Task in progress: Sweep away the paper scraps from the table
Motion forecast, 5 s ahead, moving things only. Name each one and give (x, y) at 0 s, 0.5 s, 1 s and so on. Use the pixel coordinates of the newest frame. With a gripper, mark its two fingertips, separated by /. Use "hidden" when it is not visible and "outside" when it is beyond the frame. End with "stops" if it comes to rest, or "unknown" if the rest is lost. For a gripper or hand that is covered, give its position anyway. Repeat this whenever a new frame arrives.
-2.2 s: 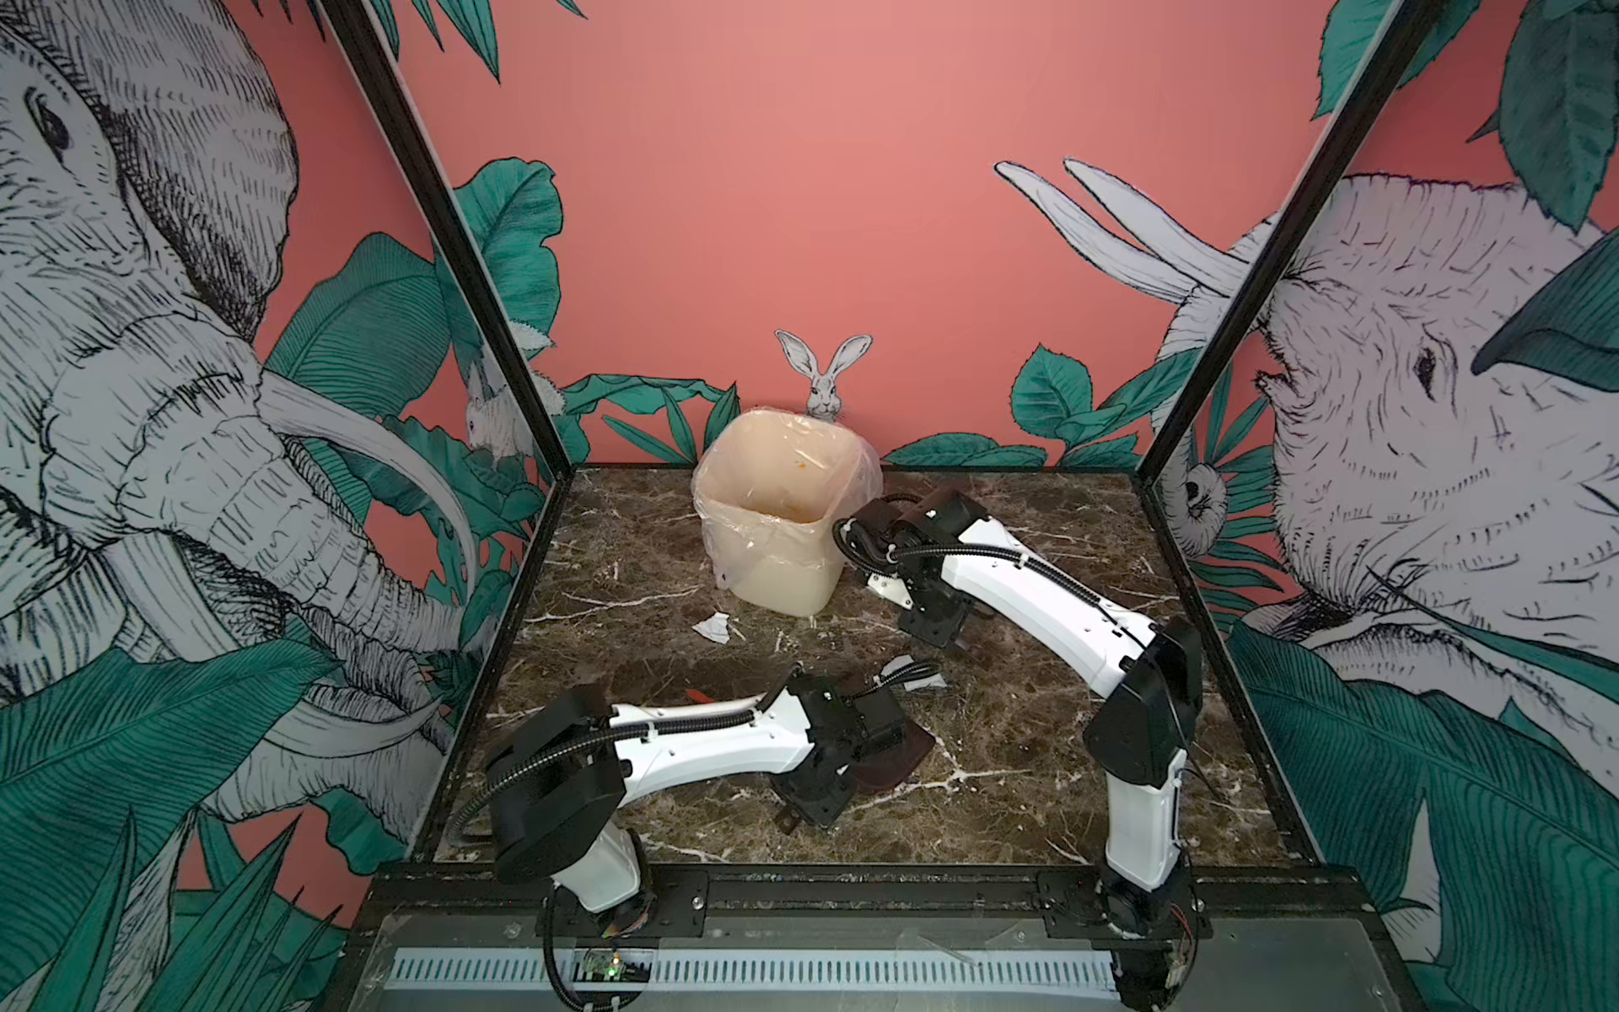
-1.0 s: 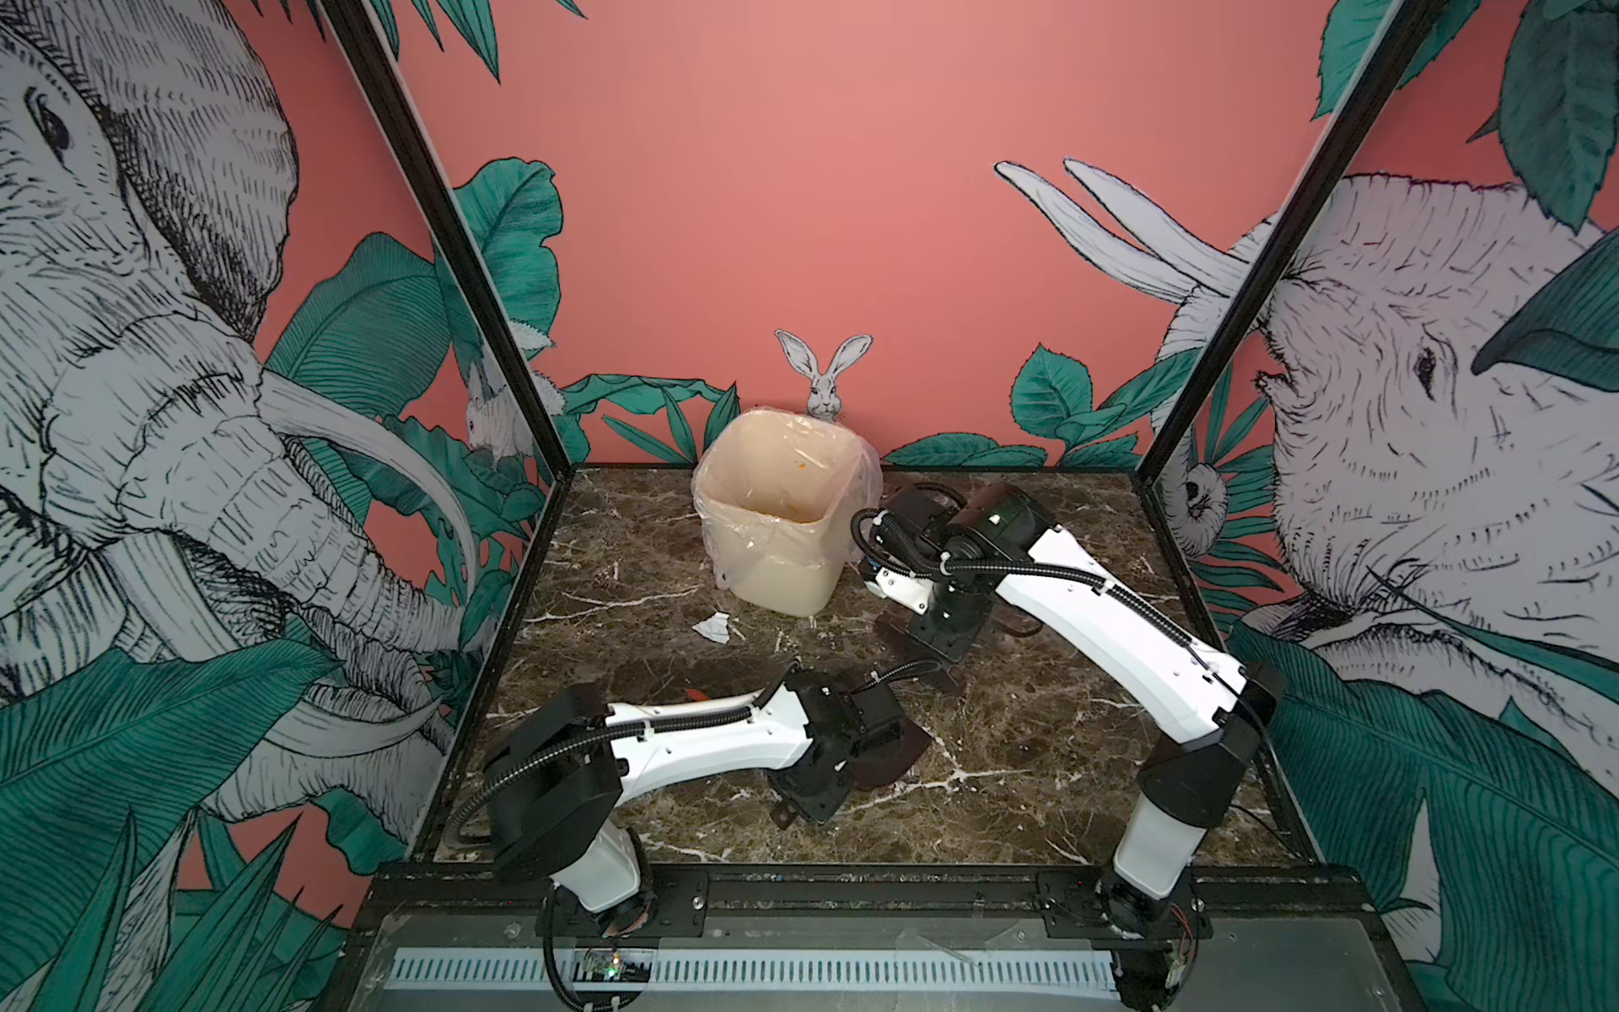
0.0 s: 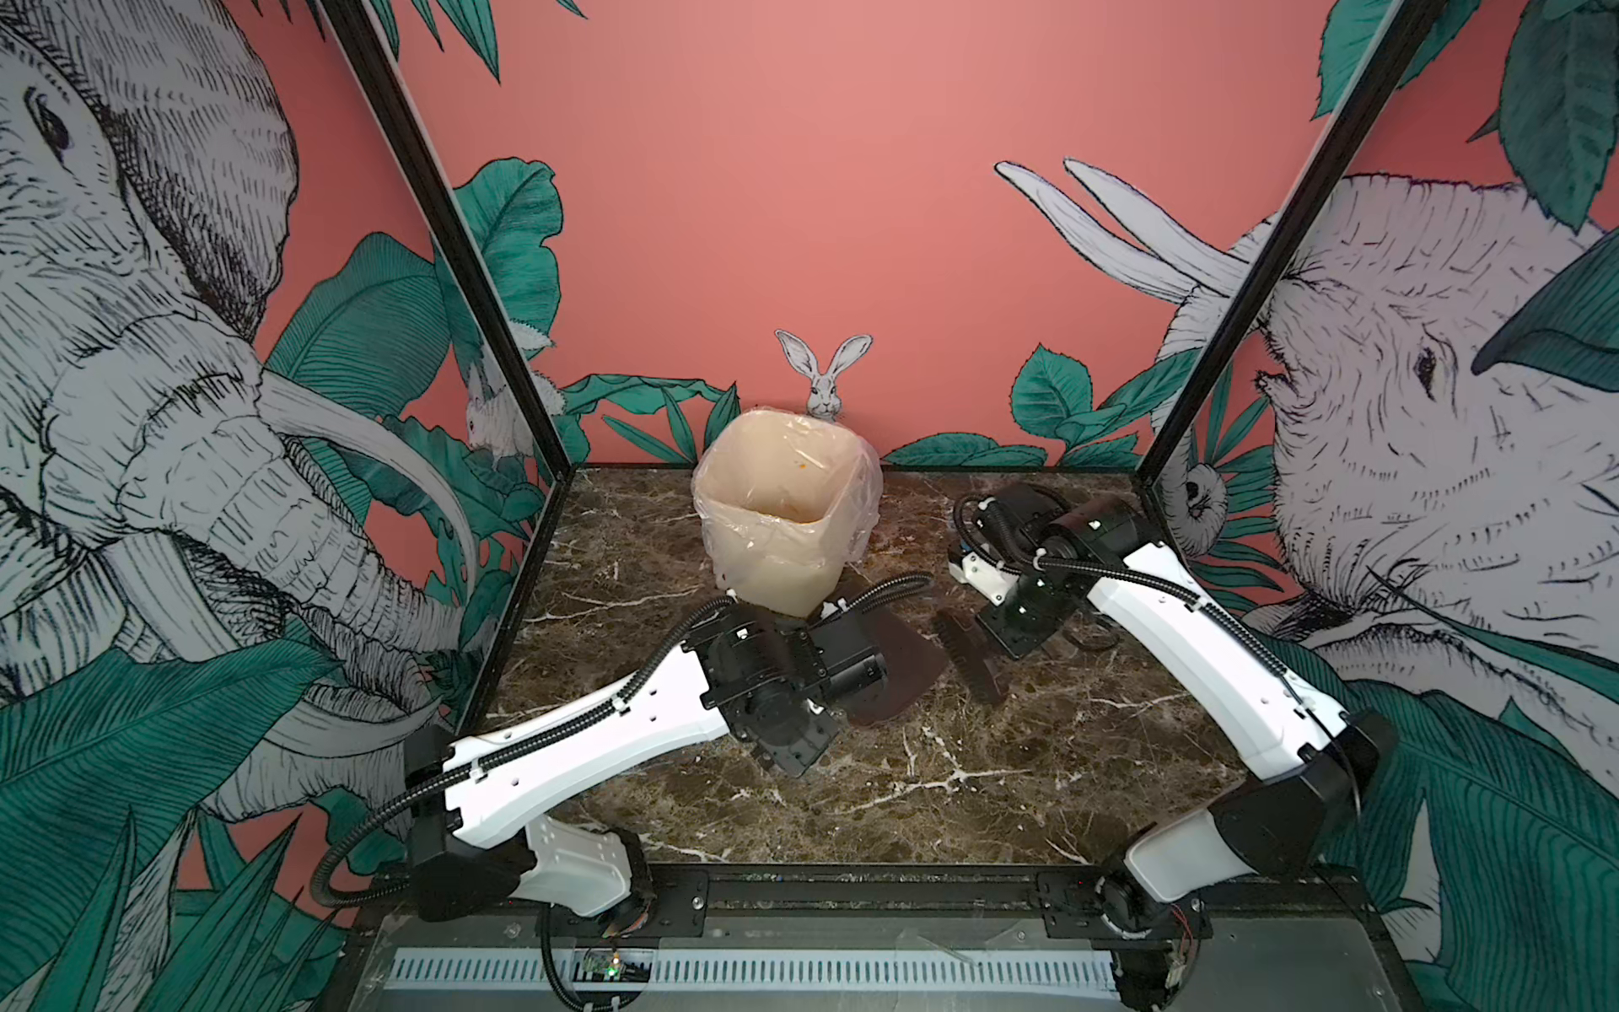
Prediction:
dark brown dustpan: (865, 658) (819, 601) (773, 544) (735, 495) (730, 477) (734, 457) (740, 437) (748, 431) (756, 429) (781, 428) (831, 428)
dark brown hand brush: (979, 650) (976, 651) (974, 652) (971, 654) (969, 659) (967, 662) (964, 665) (964, 667) (964, 669) (983, 649) (1031, 597)
white paper scrap: (832, 612) hidden hidden hidden hidden hidden (759, 468) hidden hidden hidden hidden
left gripper: (792, 724)/(807, 736) (749, 665)/(764, 677) (707, 606)/(722, 619) (674, 553)/(689, 565) (677, 520)/(692, 533) (687, 497)/(702, 509) (698, 477)/(714, 488) (713, 476)/(729, 485) (727, 481)/(744, 487) (748, 491)/(766, 498) (779, 512)/(797, 521)
right gripper: (1007, 627)/(1019, 643) (1008, 629)/(1019, 644) (1009, 631)/(1019, 646) (1009, 633)/(1019, 648) (1009, 637)/(1019, 652) (1006, 638)/(1016, 653) (1003, 638)/(1013, 653) (1002, 638)/(1012, 654) (1002, 639)/(1012, 655) (1012, 623)/(1023, 637) (1036, 581)/(1051, 592)

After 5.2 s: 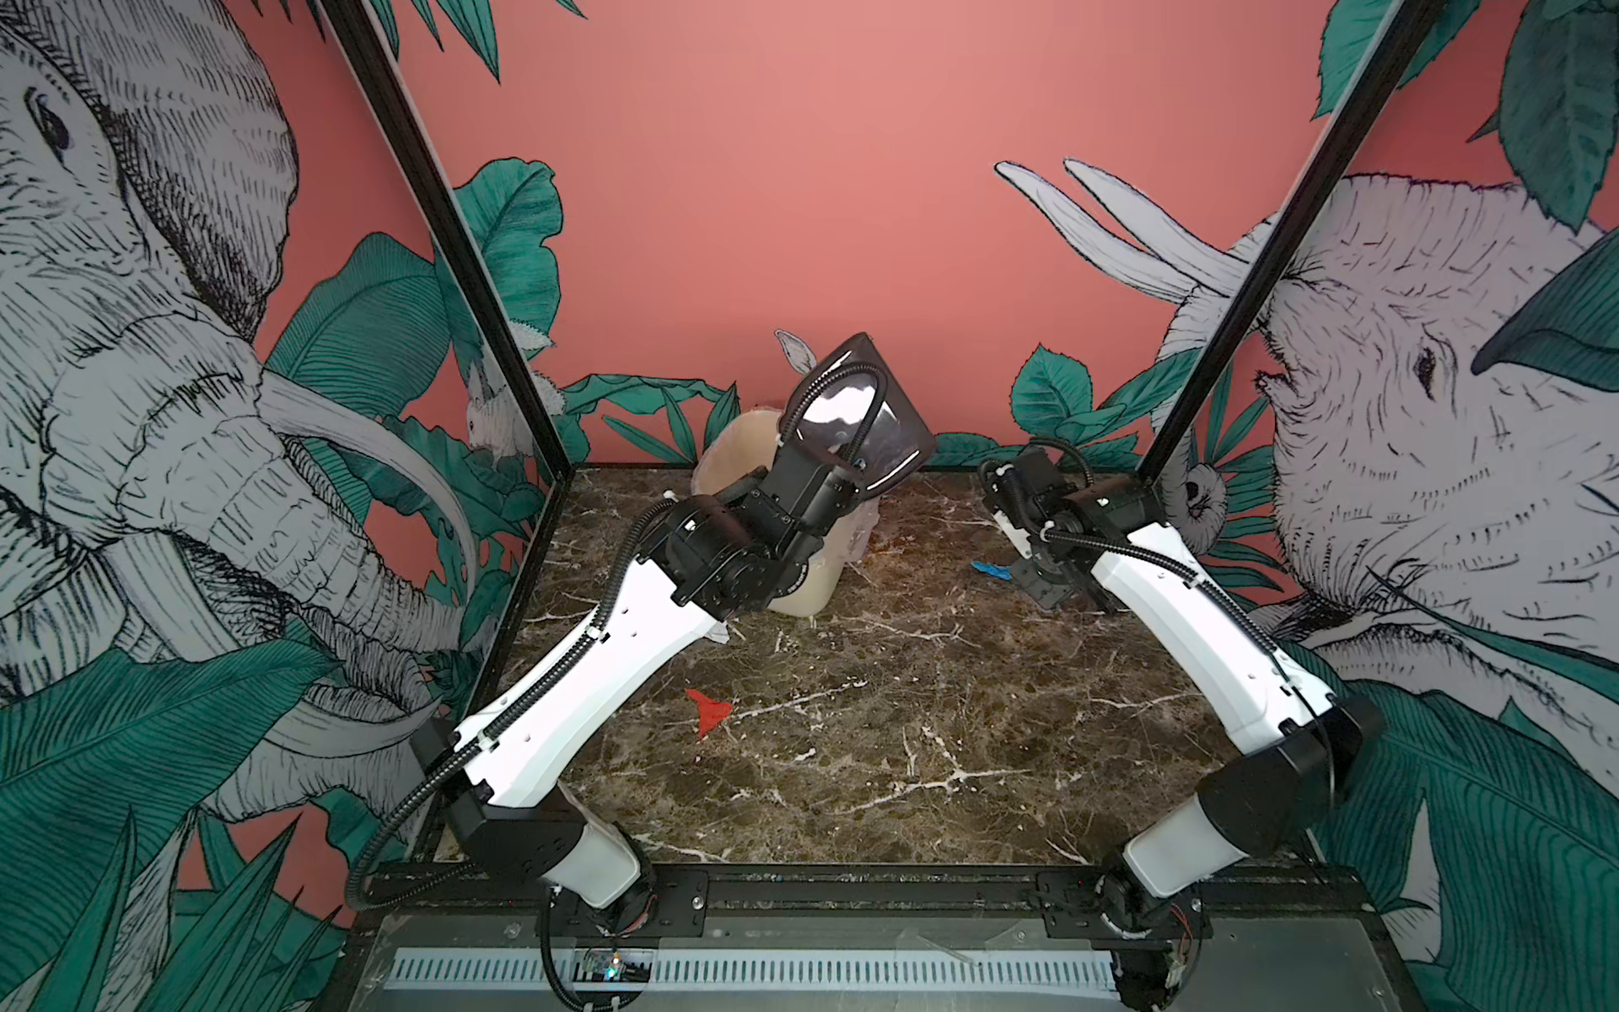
dark brown dustpan: (847, 428) (859, 563) (852, 642) (844, 691) (839, 710) (837, 727) (840, 746) (847, 761) (855, 776) stops
dark brown hand brush: (1047, 579) (1032, 564) (1012, 567) (978, 589) (964, 618) (936, 626) (939, 664) (953, 677) (955, 660) (951, 663) (930, 681)
blue paper scrap: (992, 569) (991, 570) (980, 573) (935, 591) (913, 632) (907, 645) (914, 686) (926, 713) (926, 713) (925, 713) (904, 713)
left gripper: (789, 519)/(807, 529) (797, 651)/(812, 663) (794, 728)/(812, 738) (794, 775)/(811, 783) (789, 799)/(807, 806) (791, 815)/(808, 823) (796, 833)/(814, 840) (799, 838)/(816, 848) (797, 836)/(813, 848) stops
right gripper: (1045, 567)/(1060, 577) (1027, 554)/(1042, 561) (1007, 555)/(1022, 562) (975, 580)/(990, 587) (959, 613)/(977, 618) (931, 621)/(949, 625) (934, 659)/(952, 661) (947, 667)/(964, 670) (948, 642)/(964, 650) (943, 642)/(959, 652) (928, 654)/(944, 664)

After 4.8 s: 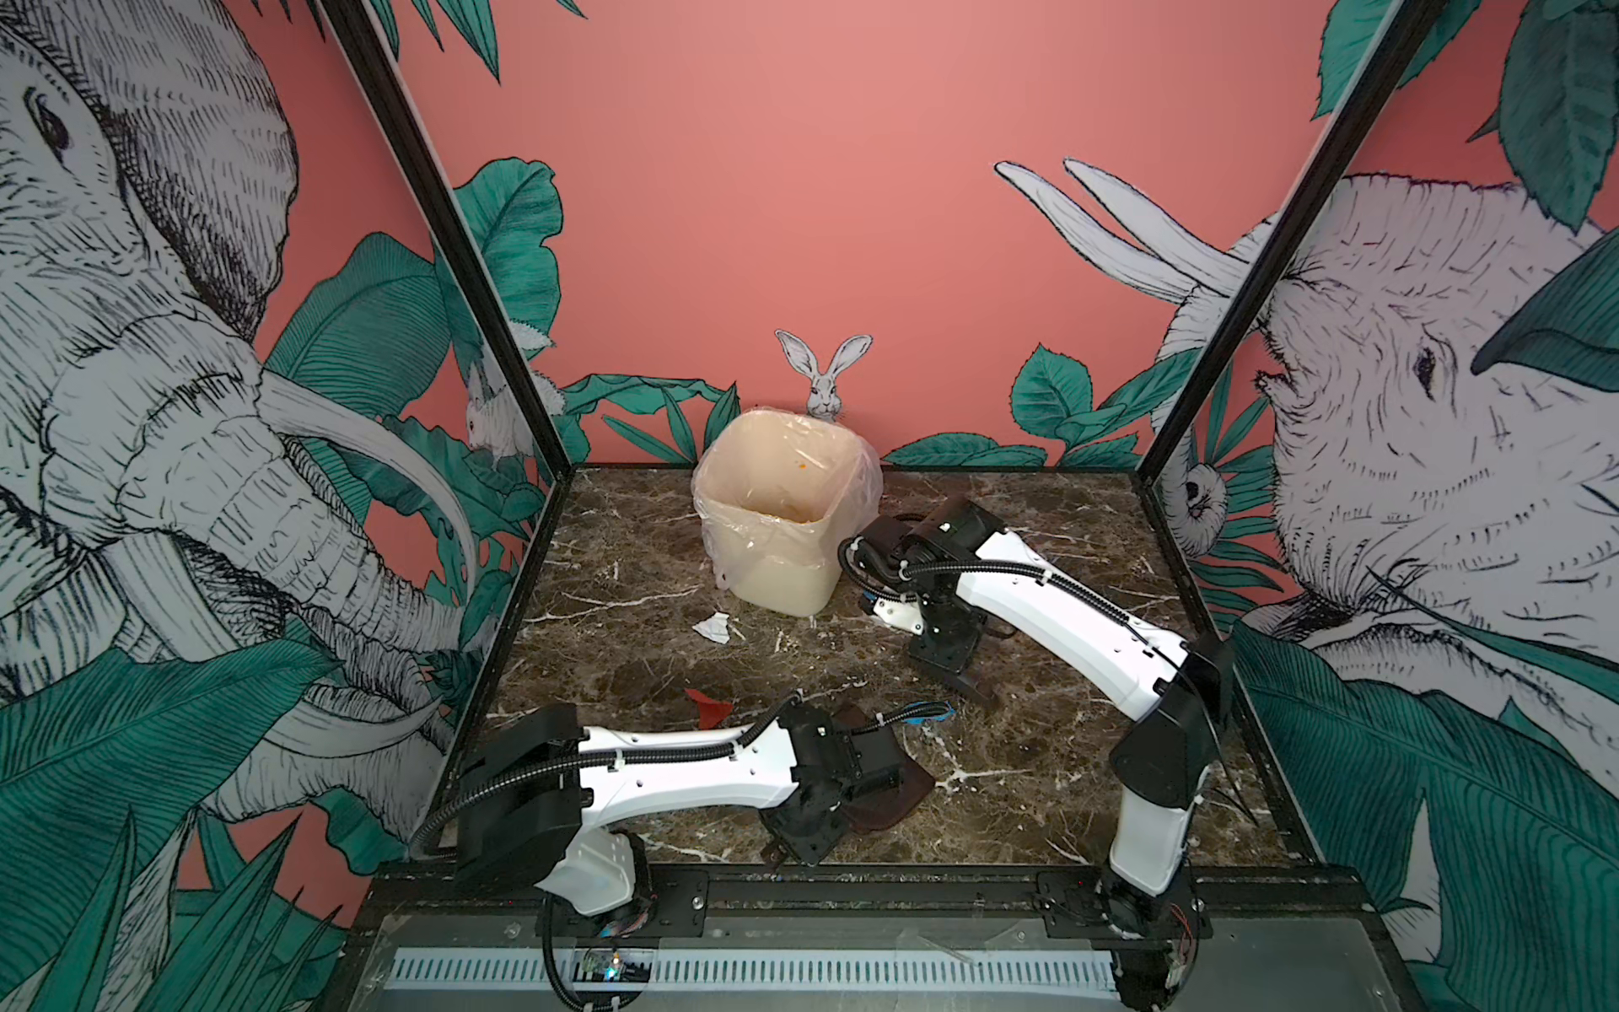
dark brown dustpan: (860, 779) (860, 777) (858, 772) (859, 768) (861, 765) (863, 762) (863, 762) (865, 762) (866, 759) (872, 723) (854, 670)
dark brown hand brush: (946, 670) (898, 701) (903, 681) (909, 677) (915, 674) (920, 670) (917, 668) (926, 701) (902, 694) (954, 638) (993, 650)
blue paper scrap: (923, 713) (865, 713) (863, 716) (882, 719) (904, 723) (923, 728) (918, 748) (921, 736) hidden (879, 690) (854, 640)
left gripper: (797, 825)/(812, 837) (794, 822)/(809, 835) (792, 817)/(807, 830) (793, 813)/(808, 826) (795, 809)/(809, 821) (797, 805)/(810, 817) (800, 805)/(812, 817) (802, 805)/(815, 817) (802, 803)/(815, 816) (806, 783)/(821, 795) (791, 756)/(809, 766)
right gripper: (939, 648)/(954, 658) (906, 668)/(923, 676) (923, 650)/(939, 660) (922, 650)/(938, 660) (922, 650)/(937, 659) (922, 650)/(937, 657) (939, 642)/(954, 654) (940, 665)/(955, 676) (930, 662)/(945, 673) (996, 621)/(1006, 636) (1027, 635)/(1037, 650)

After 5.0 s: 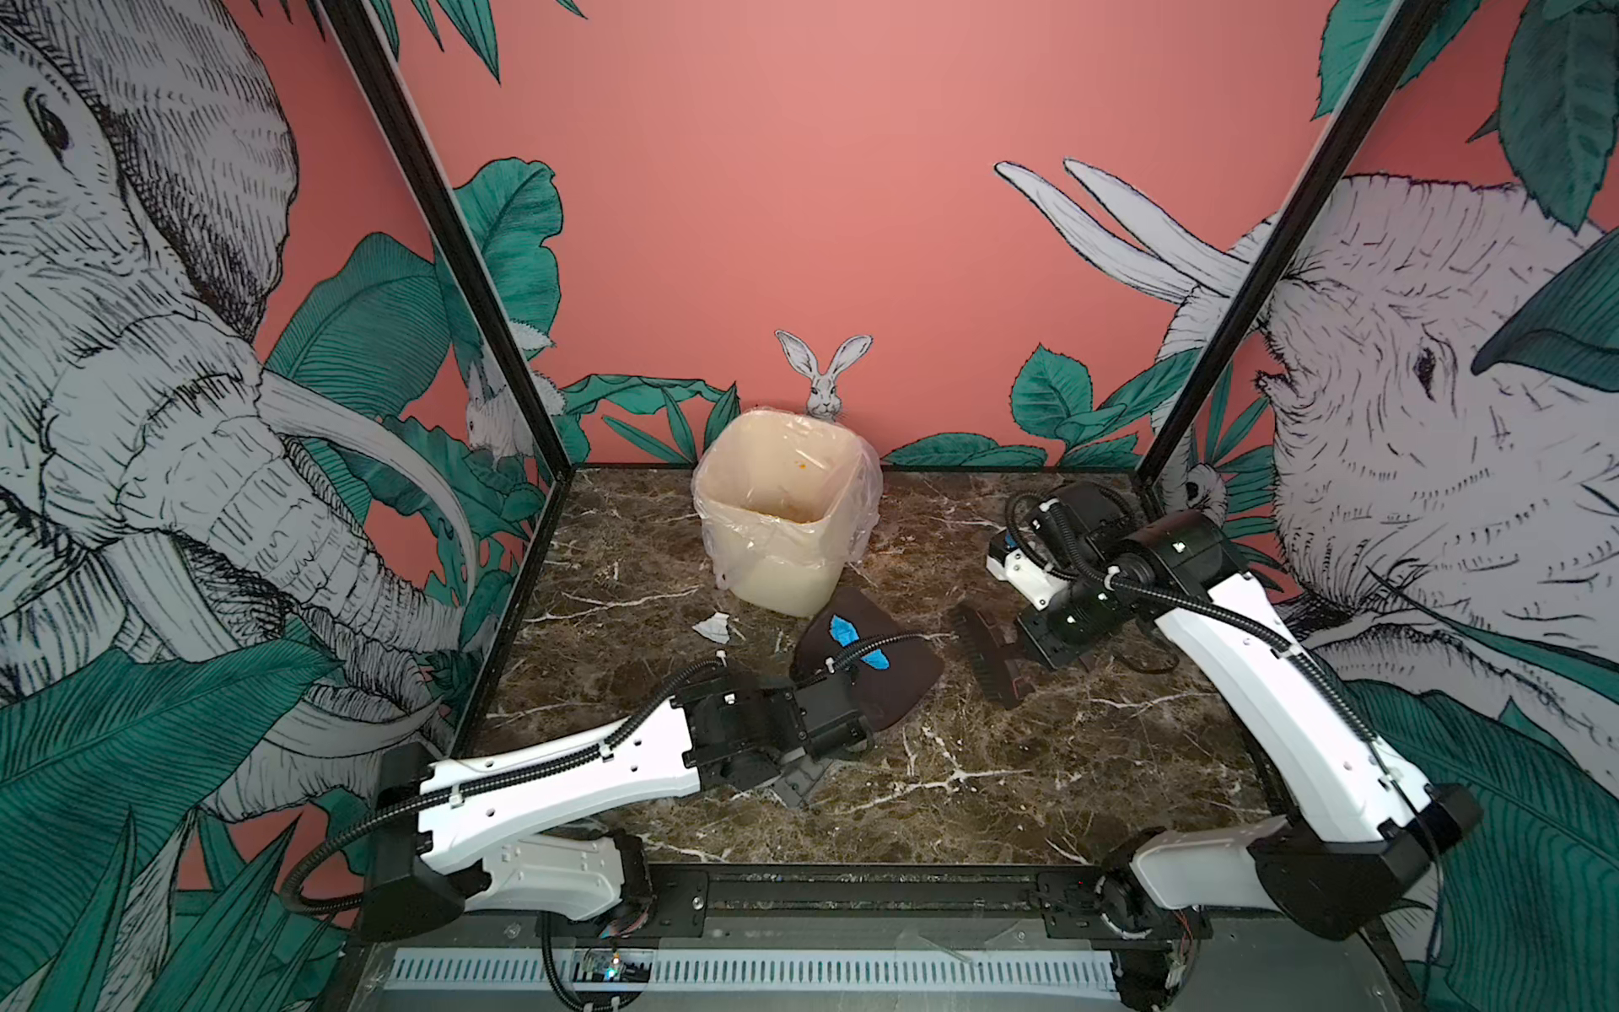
dark brown dustpan: (858, 673) (797, 621) (728, 557) (697, 487) (707, 453) (721, 444) (747, 428) (764, 428) (767, 416) (750, 387) (699, 458)
dark brown hand brush: (994, 650) (979, 653) (977, 658) (979, 659) (976, 665) (974, 669) (974, 671) (972, 672) (963, 677) (933, 692) (811, 734)
blue paper scrap: (858, 643) (796, 602) (719, 593) (689, 514) (691, 481) (710, 477) (744, 471) hidden hidden hidden hidden
left gripper: (794, 759)/(812, 769) (742, 715)/(759, 725) (674, 648)/(691, 658) (646, 558)/(664, 568) (655, 509)/(670, 522) (673, 492)/(688, 503) (706, 475)/(721, 484) (728, 481)/(745, 487) (731, 484)/(748, 490) (704, 492)/(722, 499) (653, 573)/(670, 581)
right gripper: (1027, 635)/(1037, 650) (1019, 635)/(1029, 651) (1018, 638)/(1028, 653) (1022, 641)/(1032, 656) (1021, 646)/(1031, 661) (1019, 648)/(1029, 663) (1016, 647)/(1027, 662) (1015, 646)/(1025, 661) (1007, 650)/(1017, 666) (979, 669)/(986, 684) (864, 710)/(868, 725)

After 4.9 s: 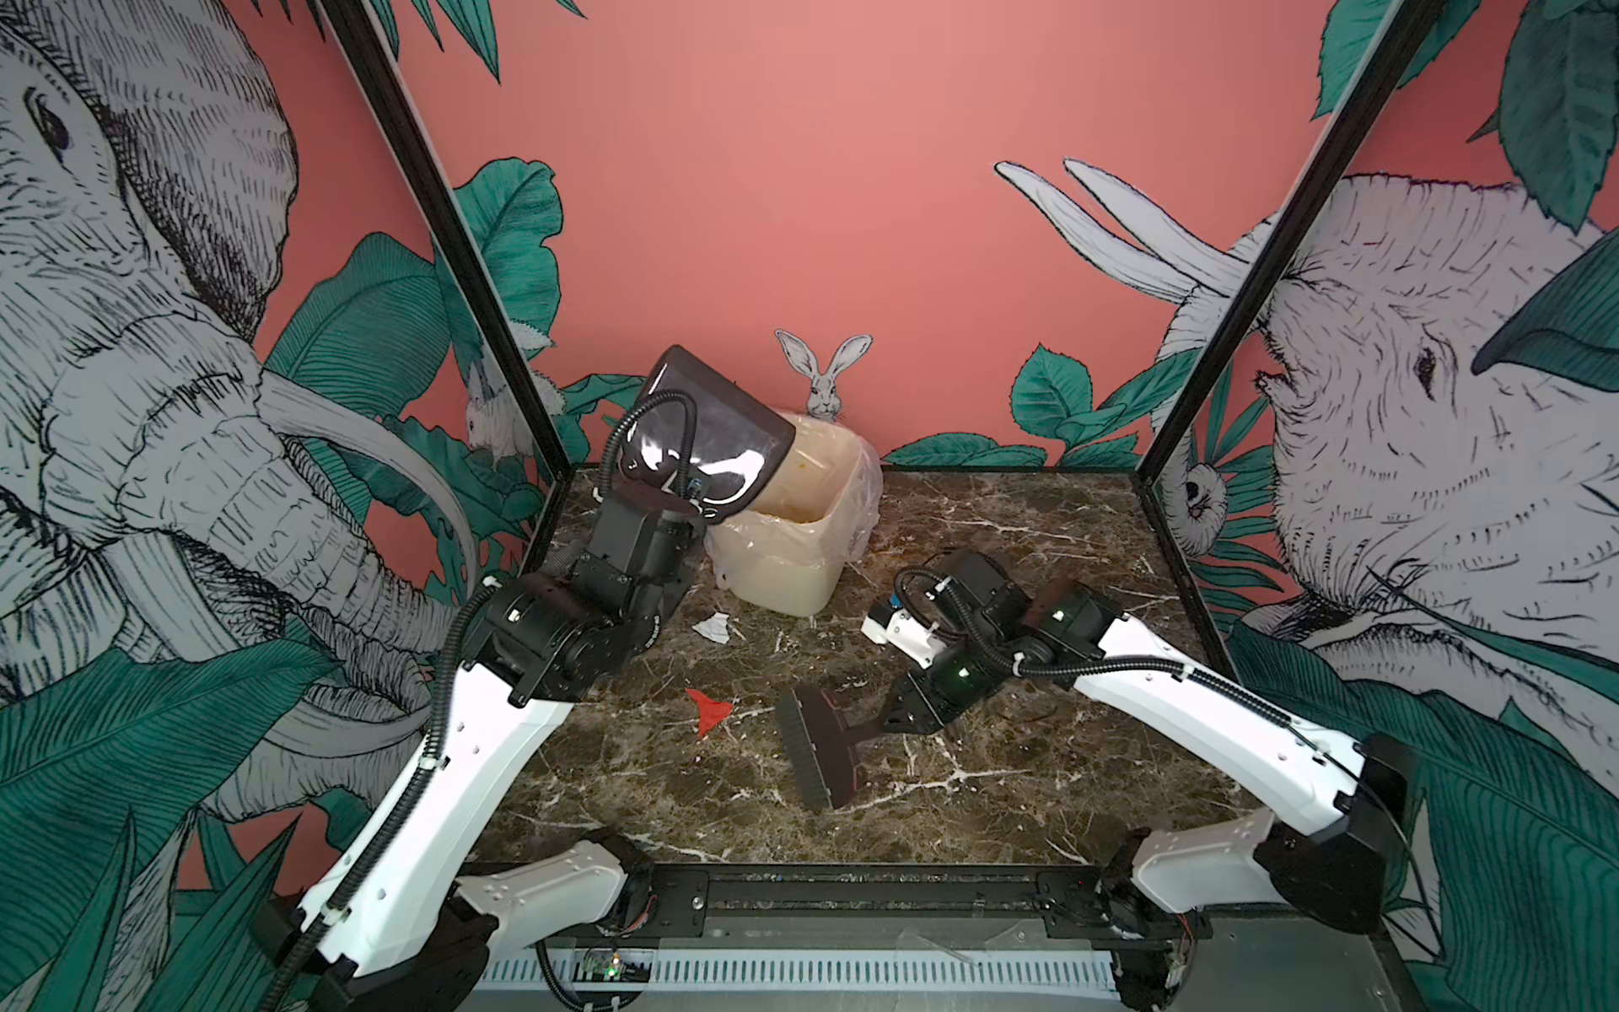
dark brown dustpan: (698, 448) (701, 491) (703, 493) (706, 498) (708, 501) (725, 510) (766, 535) (793, 579) (816, 632) (841, 691) (863, 741)
dark brown hand brush: (832, 741) (738, 709) (710, 692) (723, 686) (844, 676) (874, 661) (875, 691) (951, 660) (970, 645) (986, 630) (998, 618)
small white paper scrap: (713, 627) (706, 642) (708, 640) hidden hidden hidden hidden (898, 635) stops
red paper scrap: (708, 711) (709, 711) (716, 709) hidden hidden (868, 711) hidden hidden hidden hidden (950, 651)
left gripper: (650, 564)/(668, 572) (660, 602)/(678, 610) (660, 605)/(678, 612) (665, 609)/(683, 617) (665, 612)/(683, 620) (679, 617)/(697, 625) (714, 634)/(731, 644) (730, 670)/(748, 681) (751, 711)/(768, 722) (774, 754)/(790, 766) (794, 792)/(809, 804)
right gripper: (883, 716)/(888, 731) (795, 689)/(798, 704) (764, 674)/(766, 689) (778, 668)/(778, 683) (902, 663)/(902, 678) (932, 646)/(932, 662) (929, 666)/(931, 682) (992, 661)/(995, 676) (997, 642)/(1003, 655) (997, 621)/(1008, 632) (995, 603)/(1011, 613)

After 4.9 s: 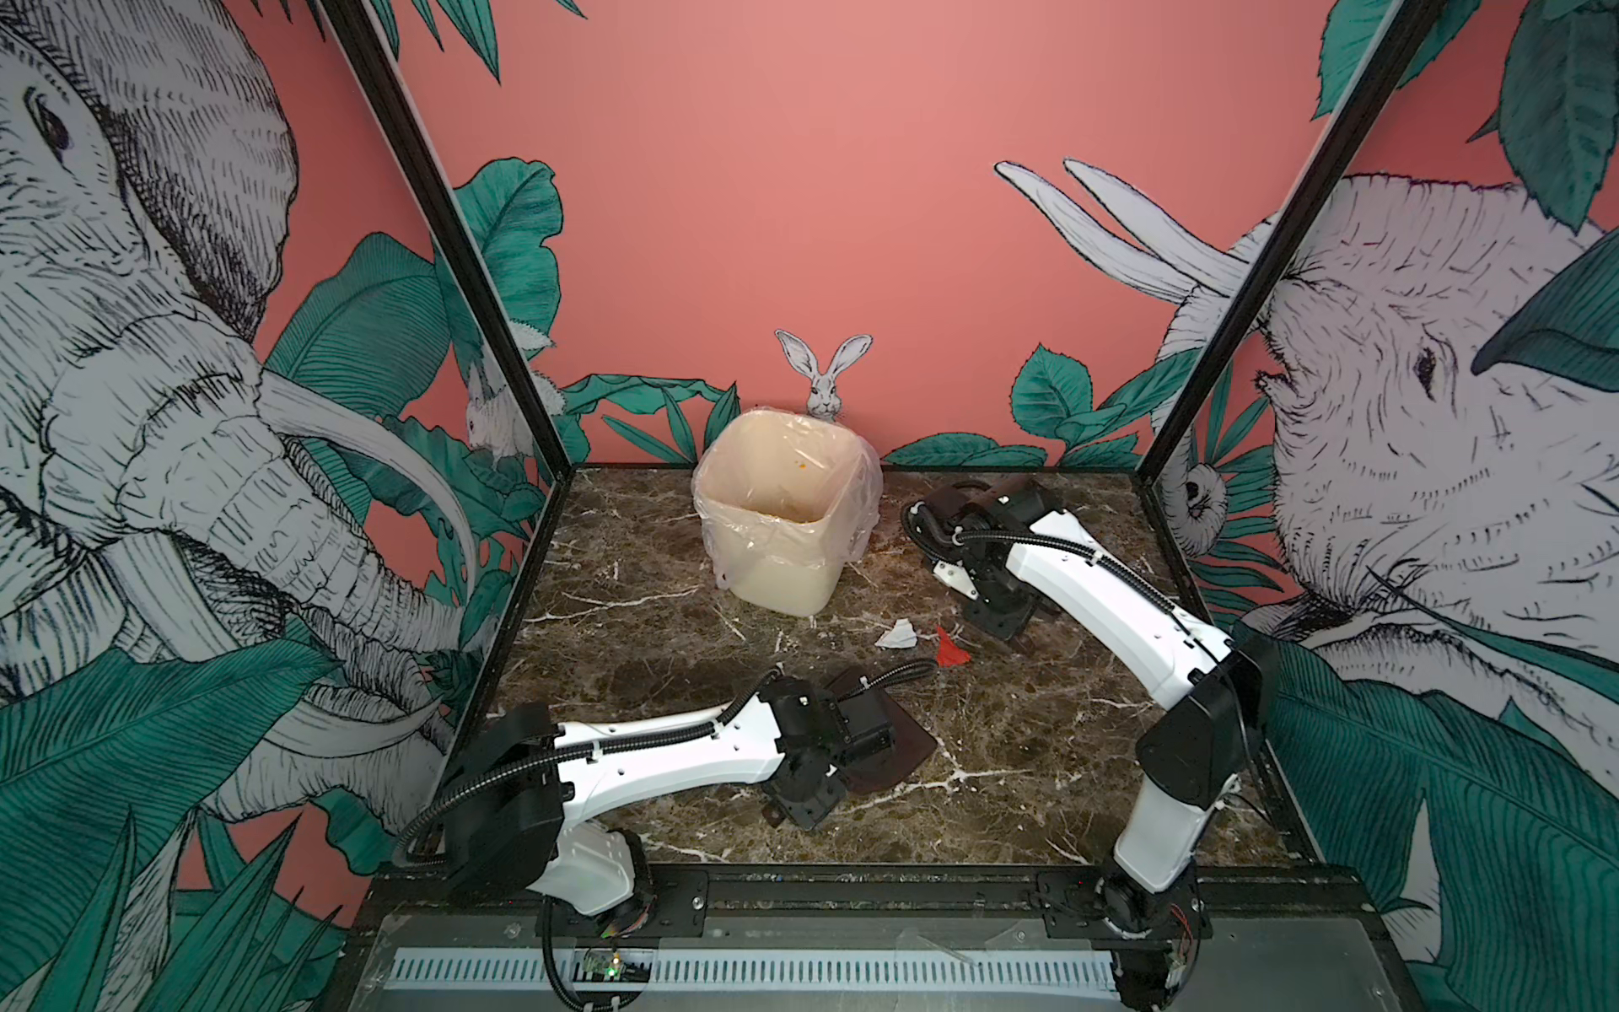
dark brown dustpan: (863, 741) (862, 741) (861, 741) (860, 741) (860, 741) (854, 741) (837, 741) stops
dark brown hand brush: (999, 617) (981, 632) (962, 648) (942, 662) (912, 678) (904, 667) (926, 620) (894, 643) (870, 660) (863, 663) (858, 665)
small white paper scrap: (898, 635) (890, 635) (882, 635) (875, 635) (875, 635) (875, 635) (875, 635) (866, 650) (855, 668) (844, 677) (837, 683)
red paper scrap: (951, 650) (941, 665) (930, 681) (916, 692) (881, 686) (860, 685) (853, 688) (853, 687) (853, 691) stops
right gripper: (997, 602)/(1012, 612) (979, 616)/(995, 626) (961, 631)/(976, 641) (943, 644)/(958, 654) (919, 656)/(934, 666) (910, 648)/(925, 658) (921, 612)/(936, 620) (890, 630)/(906, 638) (868, 648)/(883, 655) (860, 651)/(875, 658) (855, 653)/(870, 660)

